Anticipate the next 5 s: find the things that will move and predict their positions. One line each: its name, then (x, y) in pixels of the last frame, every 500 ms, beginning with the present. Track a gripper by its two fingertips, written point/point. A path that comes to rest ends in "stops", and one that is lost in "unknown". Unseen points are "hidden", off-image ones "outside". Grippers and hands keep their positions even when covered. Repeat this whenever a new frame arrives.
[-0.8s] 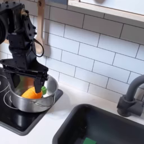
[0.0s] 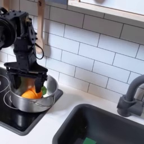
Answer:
silver metal pot: (34, 93) (34, 93) (29, 93) (21, 95) (14, 96) (10, 95) (7, 94) (4, 93) (3, 93) (2, 92) (1, 88)
orange toy carrot: (34, 94) (33, 94) (29, 95) (19, 95) (11, 95) (9, 95) (7, 94) (5, 93) (2, 92) (4, 92) (1, 87)
gripper: (20, 85)/(38, 87) (19, 90)/(37, 93) (17, 93)/(34, 96) (4, 93)/(22, 95) outside/(13, 92) outside/(3, 89) outside/(2, 89) outside/(7, 90) outside/(12, 82) outside/(13, 81) outside/(12, 77)

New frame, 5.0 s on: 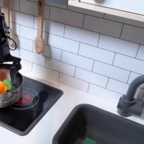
silver metal pot: (1, 88) (1, 85) (1, 85) (5, 85) (13, 86) (17, 87) stops
orange toy carrot: (1, 87) (2, 85) (4, 85) (9, 87) (17, 89) (20, 90) (17, 88) stops
gripper: outside/(12, 77) outside/(13, 73) outside/(14, 77) (6, 82)/(23, 82) (13, 86)/(30, 85) (15, 82)/(33, 82) (13, 68)/(33, 67) (11, 81)/(34, 81) (21, 97)/(45, 101) (32, 116)/(57, 123) (30, 125)/(56, 134)

